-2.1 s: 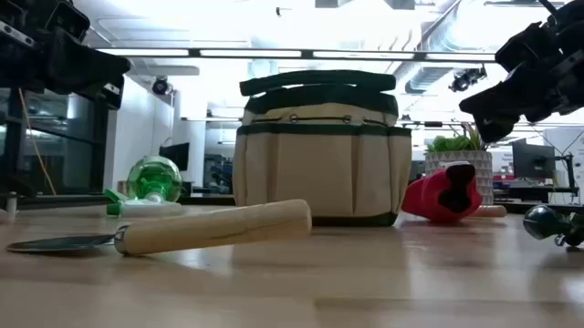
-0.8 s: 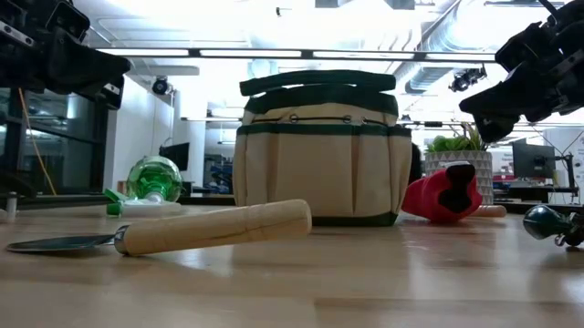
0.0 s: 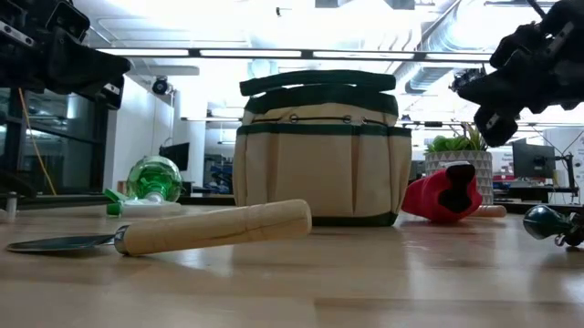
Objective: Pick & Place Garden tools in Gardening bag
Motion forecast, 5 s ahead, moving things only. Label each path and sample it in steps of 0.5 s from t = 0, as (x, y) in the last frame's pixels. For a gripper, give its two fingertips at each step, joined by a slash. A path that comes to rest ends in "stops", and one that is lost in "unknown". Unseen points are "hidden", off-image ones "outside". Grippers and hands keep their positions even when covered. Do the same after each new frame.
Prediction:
robot's right gripper: (459, 94)/(459, 94) (462, 91)/(462, 91) (468, 56)/(468, 56) outside outside outside outside outside outside outside outside

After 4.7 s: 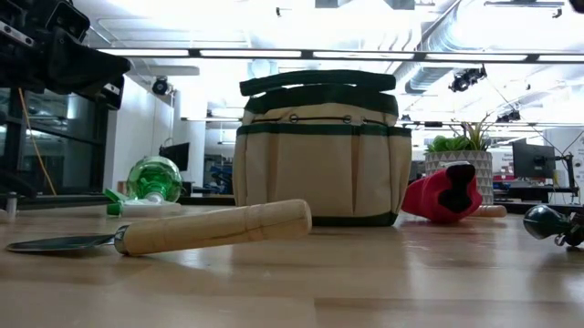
dark green pruning shears: (562, 226) (562, 226) (562, 226) (562, 226) (563, 224) (548, 220) (537, 188) (477, 138) (444, 108) (430, 76) (415, 44)
robot's right gripper: outside outside outside outside outside (559, 232)/(559, 232) (478, 65)/(478, 65) outside outside outside outside

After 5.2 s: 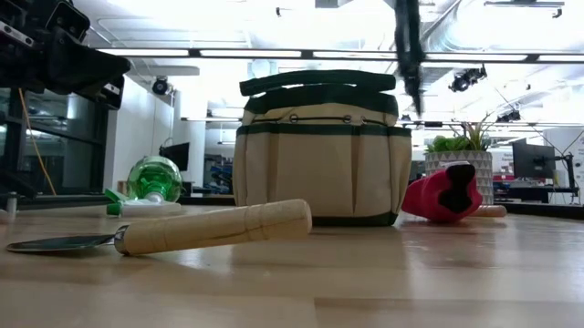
dark green pruning shears: (409, 32) (400, 36) (391, 40) (384, 44) (384, 44) (384, 44) (398, 47) (406, 48) (414, 49) (421, 49) (422, 50)

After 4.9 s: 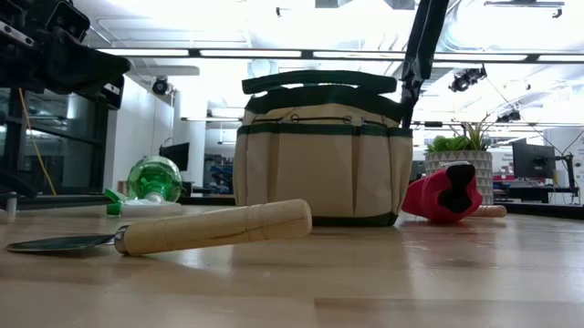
dark green pruning shears: (422, 50) (425, 50) (440, 44) (439, 40) (441, 44) (440, 52) (437, 60) (428, 77) (424, 98) (421, 120) (420, 135)
beige and green gardening bag: (323, 151) (323, 151) (342, 150) stops
robot's right gripper: outside outside outside outside outside outside outside outside (414, 7)/(414, 8) (412, 28)/(413, 28) (406, 48)/(406, 48)

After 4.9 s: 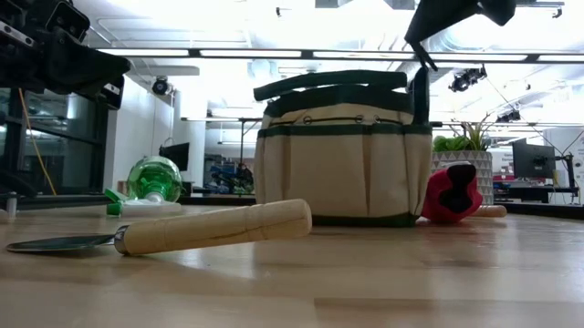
dark green pruning shears: (420, 135) (419, 137) (414, 137) (412, 139) stops
robot's right gripper: (408, 45)/(408, 45) (402, 50)/(402, 51) (388, 56)/(388, 56) (378, 64)/(378, 64) (378, 64)/(378, 64) (376, 59)/(384, 64) (424, 57)/(435, 62) (482, 111)/(495, 109) (490, 165)/(503, 162) (488, 186)/(507, 181) (484, 208)/(503, 205)

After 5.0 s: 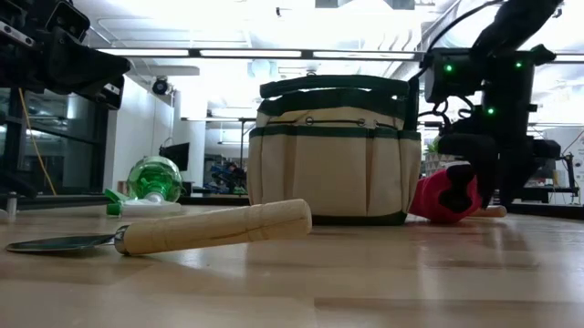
wooden-handled hand rake: (469, 210) (470, 210) (470, 210) (470, 210) (473, 210) (493, 181) (502, 143) (446, 99) (391, 55) (358, 49) (330, 53)
robot's left gripper: (127, 66)/(127, 66) (127, 66)/(127, 66) (127, 66)/(127, 66) (127, 66)/(127, 66) (127, 66)/(127, 66) (127, 66)/(127, 66) (127, 66)/(127, 66) (127, 65)/(127, 65) (127, 66)/(127, 66) (135, 62)/(131, 58) (149, 30)/(125, 14)
robot's right gripper: (484, 208)/(503, 205) (466, 211)/(485, 209) (446, 206)/(465, 207) (447, 220)/(465, 219) (454, 220)/(461, 220) (476, 203)/(481, 203) (482, 138)/(487, 141) (437, 72)/(441, 77) (375, 58)/(378, 64) (325, 37)/(328, 43) (316, 48)/(320, 54)

